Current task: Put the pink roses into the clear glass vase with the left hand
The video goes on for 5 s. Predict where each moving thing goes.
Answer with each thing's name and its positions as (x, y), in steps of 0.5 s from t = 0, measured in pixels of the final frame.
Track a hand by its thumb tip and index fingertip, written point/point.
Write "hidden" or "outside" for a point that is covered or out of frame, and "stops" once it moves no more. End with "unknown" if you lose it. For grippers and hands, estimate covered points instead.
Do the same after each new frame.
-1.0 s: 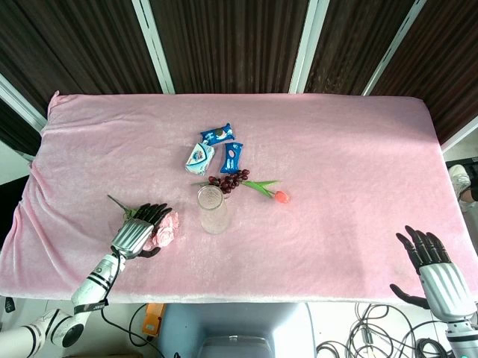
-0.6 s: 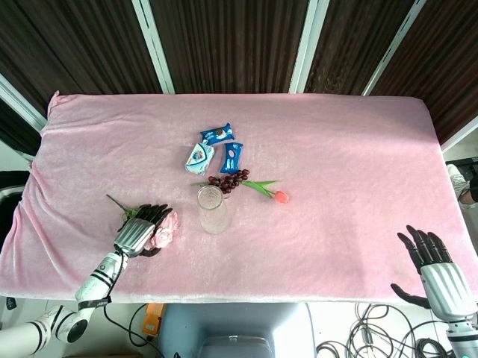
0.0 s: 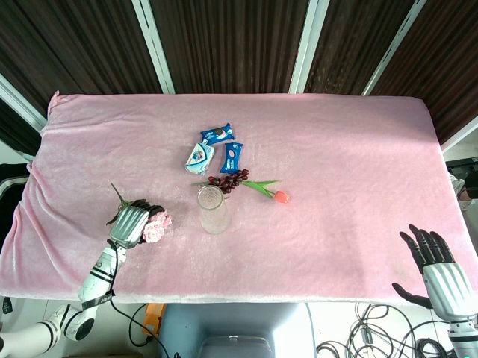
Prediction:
pink rose bouquet: (145, 220) (134, 219) (132, 195) (172, 188) (179, 192) (188, 191) (199, 189) (208, 189) (215, 189) stops
left robot hand: (151, 236)/(164, 211) (152, 219)/(151, 200) (158, 189)/(159, 169) (196, 179)/(195, 157) (200, 181)/(195, 160) (206, 180)/(201, 161) (217, 180)/(215, 160) (225, 189)/(217, 155) (226, 204)/(214, 150) (178, 227)/(173, 167) (72, 254)/(69, 211)
right robot hand: (393, 283)/(400, 233) (387, 286)/(391, 235) (388, 283)/(394, 232) (396, 281)/(406, 229) (398, 283)/(408, 231) (396, 284)/(404, 231) (398, 285)/(408, 232) (399, 284)/(409, 232) (397, 285)/(406, 233) (393, 286)/(400, 234) (385, 280)/(391, 231)

